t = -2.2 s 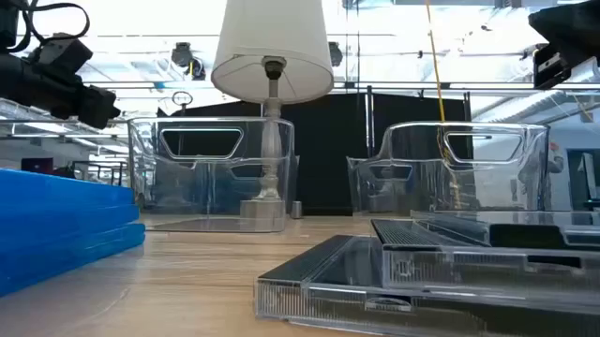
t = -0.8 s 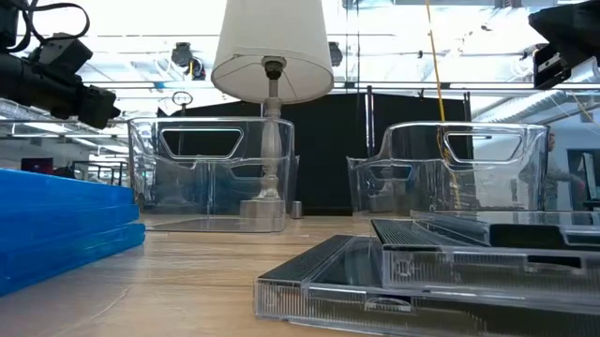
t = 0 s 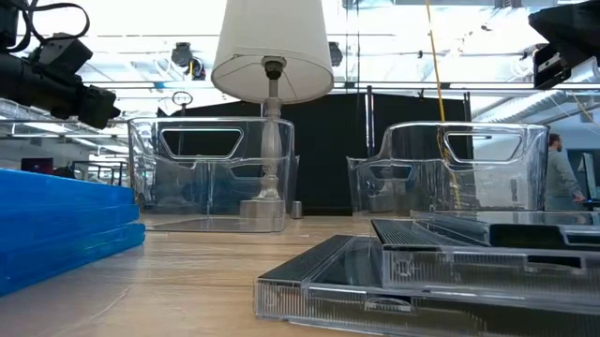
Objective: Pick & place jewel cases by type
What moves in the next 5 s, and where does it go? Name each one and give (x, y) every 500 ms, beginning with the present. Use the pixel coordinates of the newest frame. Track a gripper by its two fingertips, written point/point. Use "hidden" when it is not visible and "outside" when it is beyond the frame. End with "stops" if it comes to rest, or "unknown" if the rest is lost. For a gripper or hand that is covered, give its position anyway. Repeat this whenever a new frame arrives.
left black gripper: (118, 113)/(114, 111) (118, 113)/(114, 111) (118, 113)/(114, 111) (118, 113)/(114, 111) (119, 102)/(115, 100) (127, 47)/(123, 45) (152, 5)/(148, 2) outside outside outside outside

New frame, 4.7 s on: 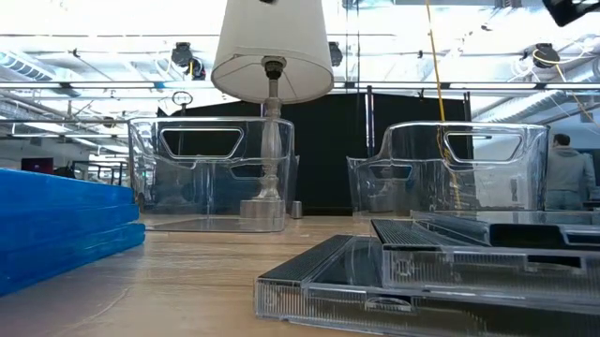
slim black jewel case: (525, 229) (525, 229) (525, 229) (525, 229) (525, 229) (525, 229) (525, 229) (533, 229) (546, 229) (552, 229) (556, 232)
left black gripper: outside outside outside outside (441, 54)/(438, 52) (433, 124)/(433, 120) (425, 193)/(428, 189) (430, 223)/(434, 218) (443, 226)/(447, 221) (449, 227)/(454, 223) (452, 227)/(457, 222)

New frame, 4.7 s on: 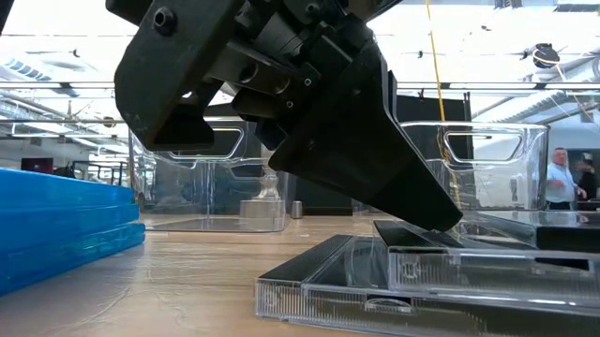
slim black jewel case: (553, 229) (558, 233) (561, 236) (561, 236) (561, 236) (561, 236) (561, 236) (564, 237) (559, 237) (554, 238) (541, 236)
left black gripper: (450, 227)/(455, 223) (454, 227)/(458, 222) (445, 160)/(449, 155) outside outside outside outside (572, 222)/(577, 216) stops

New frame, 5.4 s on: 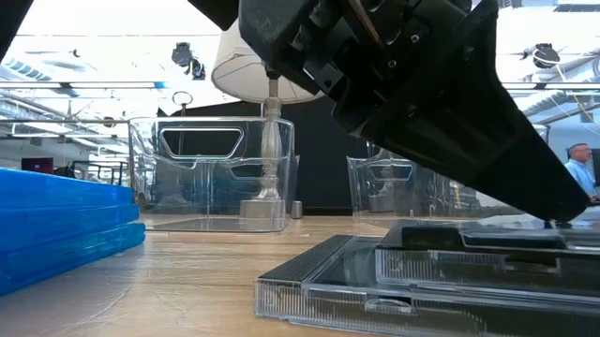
slim black jewel case: (523, 233) (522, 223) (520, 213) (530, 105) hidden (497, 37) (450, 84) (430, 135) (441, 171) (450, 188) (448, 198)
clear jewel case with black spine: (497, 257) (497, 256) (497, 256) (480, 241) stops
left black gripper: (571, 218)/(576, 213) (528, 140)/(532, 134) (485, 62)/(489, 55) outside (279, 108)/(293, 101) (299, 153)/(312, 148) (335, 156)/(346, 151) (339, 163)/(350, 158) (333, 167)/(345, 163) (332, 172)/(343, 168) (326, 183)/(337, 179)
right black gripper: outside outside outside (567, 117)/(567, 105) outside (547, 57)/(546, 47) (484, 63)/(481, 58) (458, 92)/(455, 88) (462, 137)/(459, 133) (470, 162)/(465, 158) (472, 171)/(467, 166)

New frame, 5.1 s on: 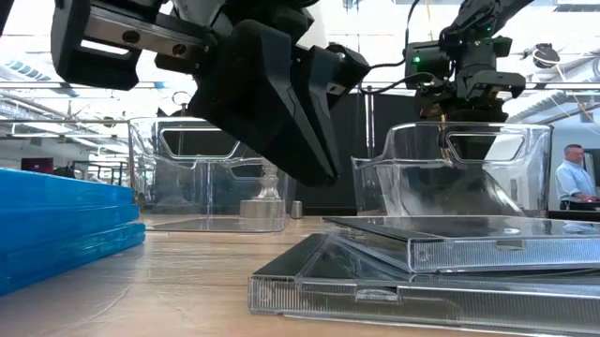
blue plastic disc case: (42, 191) (42, 191) (42, 191) (42, 191) (42, 191) (42, 191) (42, 191) (45, 191) (49, 191) (63, 191) (70, 191)
left black gripper: (325, 185)/(336, 181) (330, 183)/(341, 178) (259, 9)/(270, 7) outside outside outside outside outside outside outside outside
right black gripper: (472, 172)/(467, 168) (465, 162)/(456, 152) (415, 37)/(411, 17) outside outside outside (204, 138)/(202, 130) (204, 138)/(202, 130) (204, 138)/(201, 130) (206, 142)/(203, 133) (215, 154)/(211, 145)

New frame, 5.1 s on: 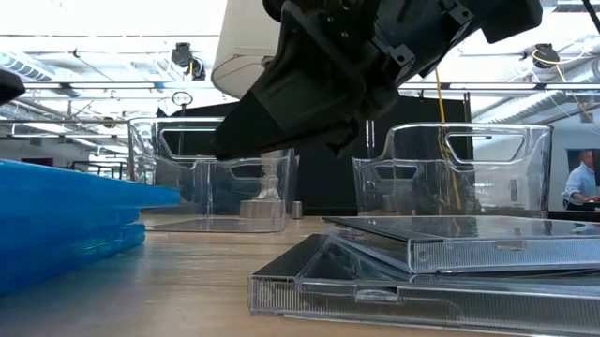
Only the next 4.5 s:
right black gripper: (217, 156)/(213, 147) (217, 157)/(213, 148) (218, 157)/(214, 147) (215, 150)/(205, 128) (209, 139)/(186, 90) (203, 128)/(167, 52) (184, 168)/(130, 73) (162, 189)/(82, 77) (141, 161)/(23, 31) (33, 198)/(0, 21)

